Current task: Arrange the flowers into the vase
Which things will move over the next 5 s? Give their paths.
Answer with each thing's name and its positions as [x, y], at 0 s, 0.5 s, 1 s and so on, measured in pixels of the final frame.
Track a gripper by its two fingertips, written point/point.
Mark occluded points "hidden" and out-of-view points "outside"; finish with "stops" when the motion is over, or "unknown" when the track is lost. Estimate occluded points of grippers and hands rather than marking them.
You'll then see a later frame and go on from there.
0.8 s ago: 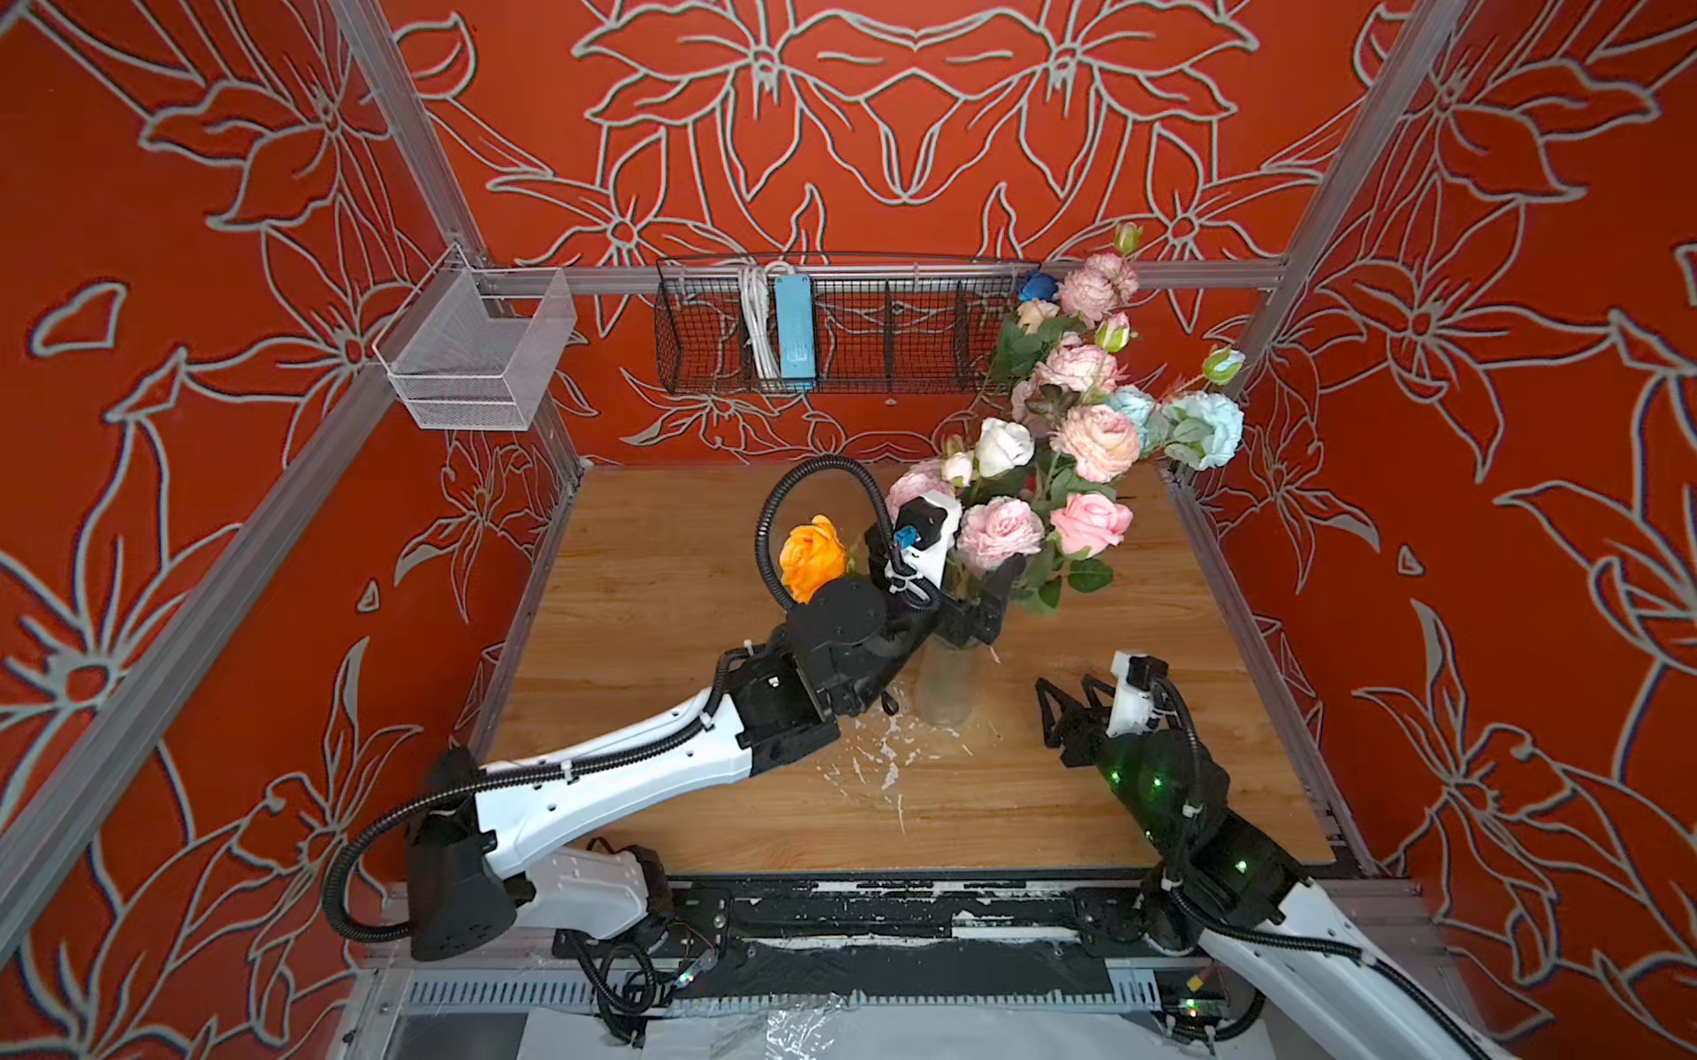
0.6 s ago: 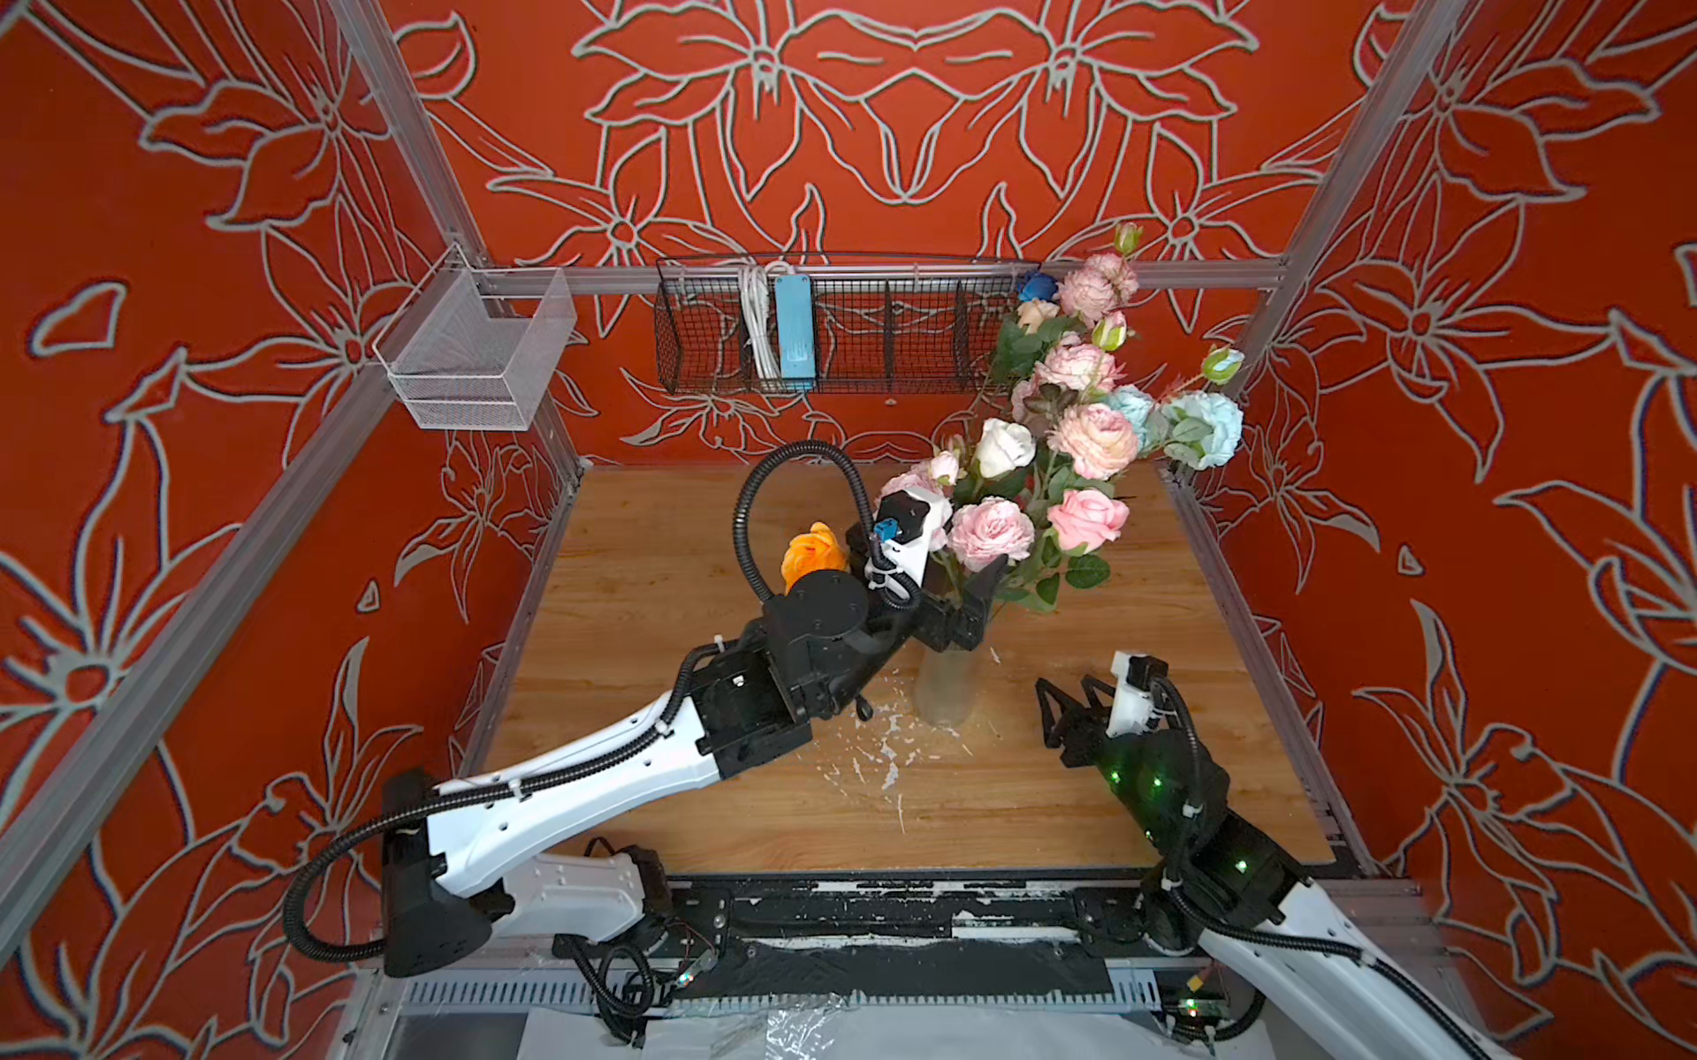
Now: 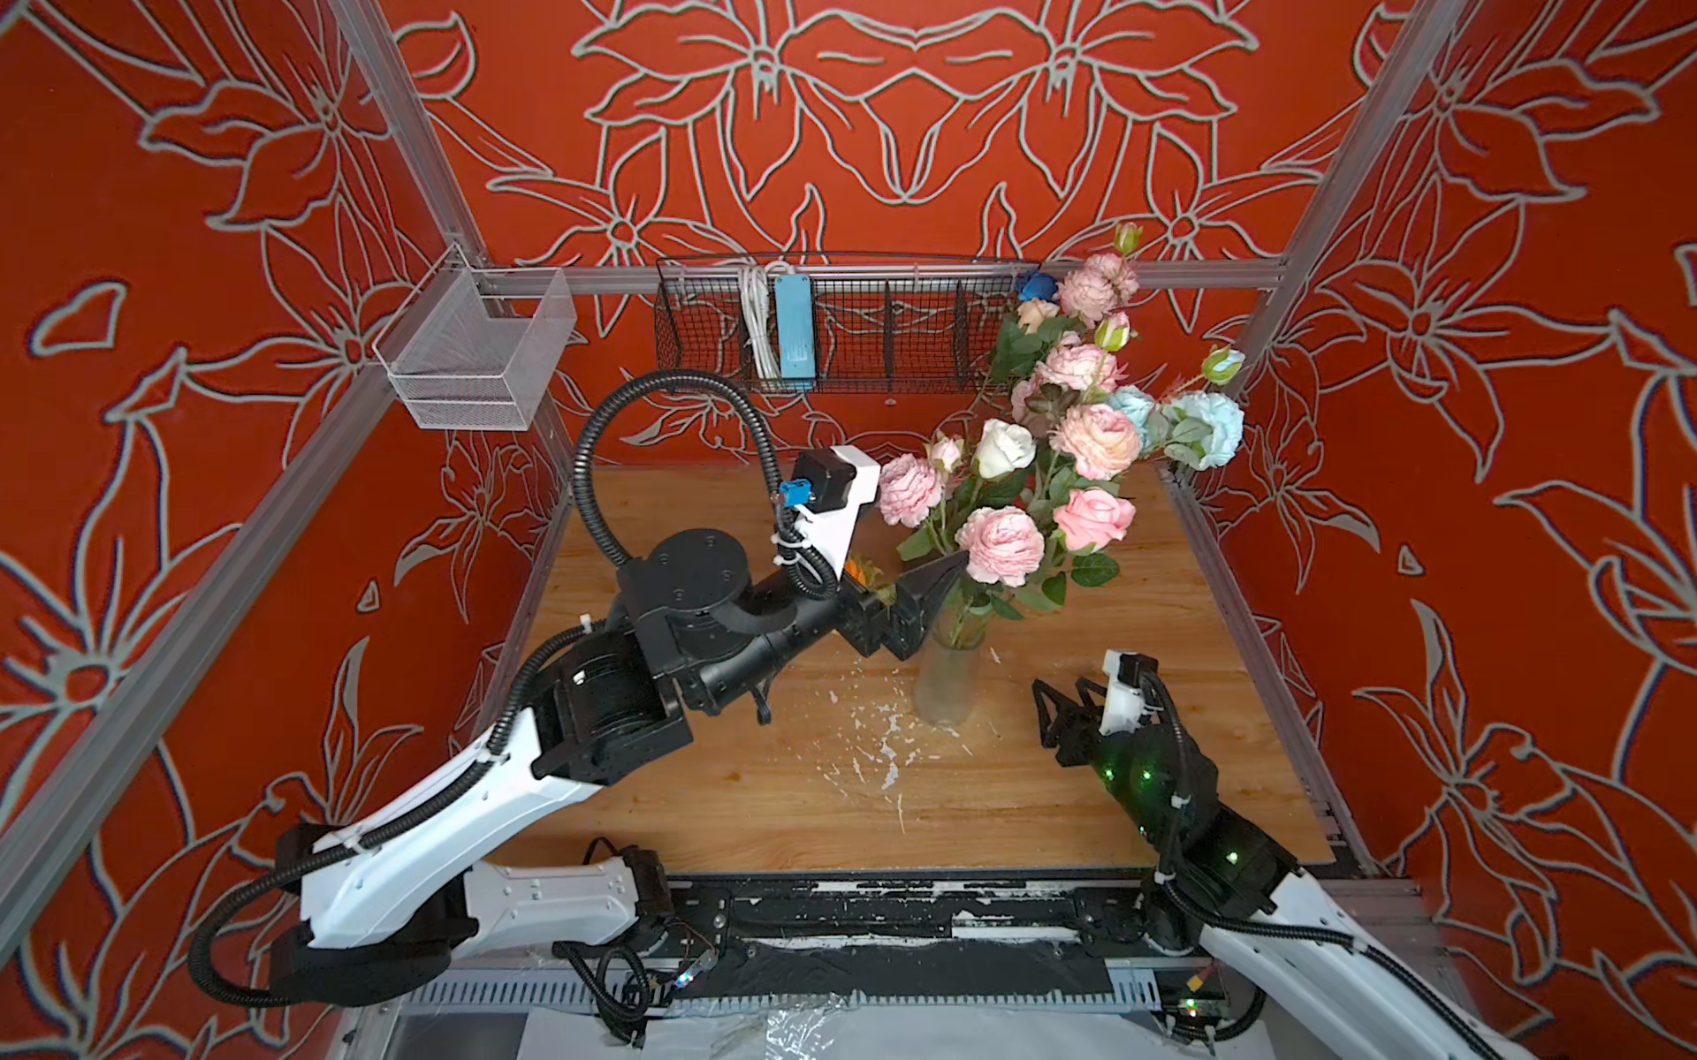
orange-yellow rose: [864, 588] [859, 609] [859, 607] [858, 607] [845, 605] [821, 592] [809, 586] stops
bouquet of pink, white and blue flowers: [1045, 501] [1034, 509] [1034, 509] [1033, 509] [1022, 507] [1006, 506] stops
robot's left gripper: [886, 494]/[967, 557] [764, 499]/[850, 555] [688, 580]/[767, 590] [687, 590]/[763, 595] [682, 587]/[758, 590] [680, 590]/[755, 592] [659, 595]/[734, 588] [642, 608]/[713, 583] [655, 632]/[725, 626] [651, 643]/[715, 639] [646, 631]/[709, 623]
robot's right gripper: [1037, 683]/[1078, 681] [1011, 694]/[1047, 694] [983, 704]/[1016, 707] [973, 708]/[1007, 711] [968, 684]/[1001, 689] [950, 665]/[983, 670] [959, 654]/[993, 659] [1063, 627]/[1128, 645] [1087, 647]/[1163, 647] [1092, 633]/[1160, 634] [1078, 619]/[1142, 622]

